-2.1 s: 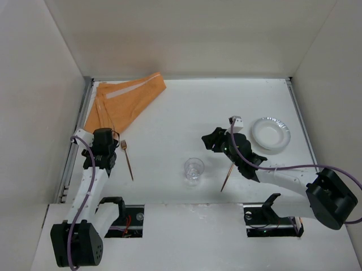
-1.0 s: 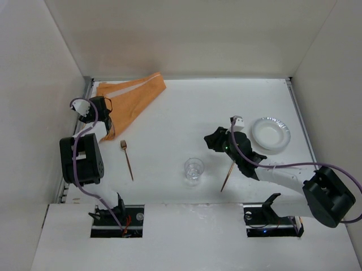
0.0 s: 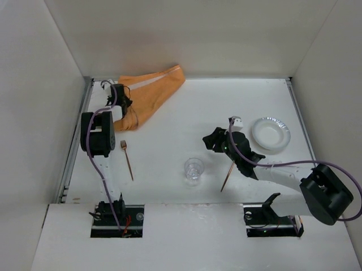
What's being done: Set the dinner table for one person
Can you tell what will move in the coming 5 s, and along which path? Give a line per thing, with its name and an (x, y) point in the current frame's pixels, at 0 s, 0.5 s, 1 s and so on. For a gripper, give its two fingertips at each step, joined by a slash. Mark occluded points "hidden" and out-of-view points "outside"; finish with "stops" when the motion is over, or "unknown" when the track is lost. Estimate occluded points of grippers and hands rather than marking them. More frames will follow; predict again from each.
orange cloth placemat: (147, 98) (174, 101) (176, 107) (176, 108) (177, 107) (177, 106) (177, 106) (177, 106) (179, 107) (184, 112) (194, 118)
left gripper: (128, 102)/(130, 104) (159, 107)/(161, 110) (161, 109)/(161, 112) (162, 107)/(163, 109) (162, 106)/(162, 109) (162, 105)/(163, 109) (162, 106)/(163, 109) (163, 106)/(163, 109) (167, 105)/(167, 108) (191, 106)/(192, 109) (216, 110)/(219, 116)
right gripper: (203, 138)/(208, 148) (203, 138)/(208, 148) (203, 138)/(208, 148) (203, 138)/(208, 148) (203, 138)/(208, 148) (203, 138)/(208, 148) (203, 138)/(208, 148) (203, 138)/(208, 148) (204, 137)/(209, 147) (219, 132)/(220, 143) (241, 131)/(238, 140)

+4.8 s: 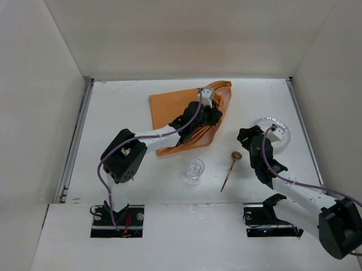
orange cloth placemat: (190, 117) (200, 119) (200, 119) (197, 117) (189, 116) (185, 116) (184, 116) (184, 116) (185, 116) (184, 122) (182, 129)
left gripper: (219, 112)/(221, 115) (210, 106)/(216, 117) (174, 122)/(178, 130) (156, 123)/(159, 128) (149, 121)/(151, 125) (145, 120)/(147, 123) (151, 123)/(153, 129) (150, 136)/(155, 142) (148, 141)/(151, 145) (145, 149)/(147, 152) (144, 159)/(146, 161)
right gripper: (240, 130)/(238, 139) (242, 132)/(239, 141) (235, 135)/(233, 143) (228, 135)/(227, 143) (220, 136)/(219, 143) (216, 136)/(216, 143) (212, 133)/(213, 142) (213, 142)/(213, 148) (215, 143)/(216, 146) (215, 151)/(217, 153) (216, 163)/(217, 165)

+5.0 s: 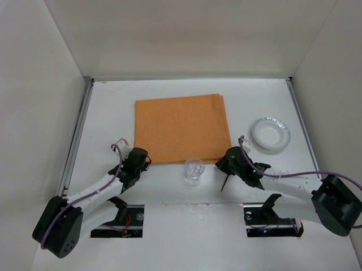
white plate: (271, 133) (271, 133) (271, 133) (271, 133) (271, 133) (271, 133) (270, 130) (244, 129) (246, 135) (244, 138) (251, 136)
left gripper: (144, 159)/(146, 161) (144, 157)/(147, 161) (138, 145)/(145, 154) (133, 141)/(142, 152) (143, 136)/(158, 148) (146, 136)/(161, 148) stops
right gripper: (215, 163)/(217, 165) (218, 160)/(220, 165) (241, 133)/(241, 142) (269, 143)/(274, 146) (273, 143)/(277, 146) (275, 143)/(277, 144) (279, 138)/(280, 140) (256, 126)/(257, 128) (263, 133)/(263, 136) (255, 142)/(256, 145) (261, 142)/(261, 145)

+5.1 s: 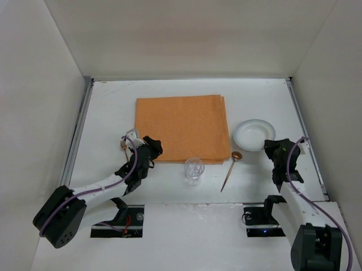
white plate: (255, 135) (217, 119) (182, 118) (179, 123) stops
clear drinking glass: (194, 170) (194, 170) (194, 170) (194, 170) (194, 170) (194, 170) (194, 170) (194, 160) (205, 120) (210, 108) (209, 105)
left gripper: (146, 136)/(162, 148) (144, 135)/(160, 147) (139, 136)/(155, 147) stops
right gripper: (265, 141)/(265, 143) (230, 119)/(231, 121) (194, 116)/(196, 118) (190, 120)/(192, 122) (196, 125)/(203, 131) (197, 151)/(202, 158) (199, 162)/(203, 168) (202, 155)/(205, 160) (213, 117)/(215, 121) (217, 106)/(218, 109) (218, 103)/(219, 107)

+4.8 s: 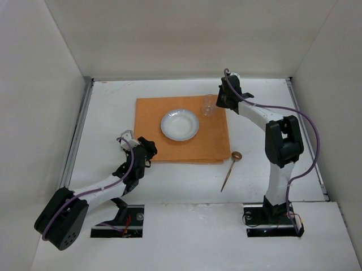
copper spoon: (231, 170) (231, 170) (231, 170) (231, 171) (232, 168) (220, 151) (211, 139) stops
left gripper: (141, 137)/(157, 149) (141, 137)/(157, 149) (141, 137)/(157, 149) (141, 137)/(157, 150) (141, 137)/(157, 150) (141, 137)/(157, 150) (141, 137)/(157, 150) (141, 137)/(157, 150) (140, 137)/(156, 150) (131, 147)/(142, 153) (125, 155)/(134, 157)
right gripper: (216, 103)/(218, 106) (221, 104)/(221, 109) (226, 141)/(230, 145) (229, 167)/(235, 169) (231, 166)/(234, 167) (218, 150)/(222, 151) (209, 138)/(213, 138) (209, 135)/(213, 136) (211, 134)/(218, 136) (209, 138)/(213, 146) (208, 138)/(212, 149)

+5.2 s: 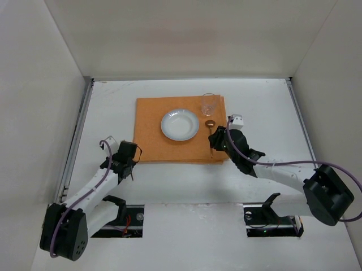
copper fork: (127, 160) (127, 160) (128, 159) (128, 153) (141, 139) (148, 135) (148, 136) hidden hidden (148, 136) (148, 136)
left gripper: (124, 158)/(132, 159) (126, 159)/(130, 159) (126, 157)/(129, 157) (127, 151)/(129, 151) (140, 138)/(142, 138) (147, 133)/(150, 133) (147, 132)/(150, 132) (145, 123)/(152, 125) (128, 126)/(138, 128) (106, 140)/(117, 142) (106, 142)/(117, 143)
right gripper: (209, 138)/(212, 148) (208, 139)/(211, 149) (208, 140)/(210, 150) (207, 140)/(210, 150) (207, 139)/(210, 149) (209, 137)/(212, 147) (211, 136)/(214, 147) (211, 137)/(213, 147) (219, 135)/(220, 145) (233, 133)/(232, 142) (236, 132)/(235, 141)

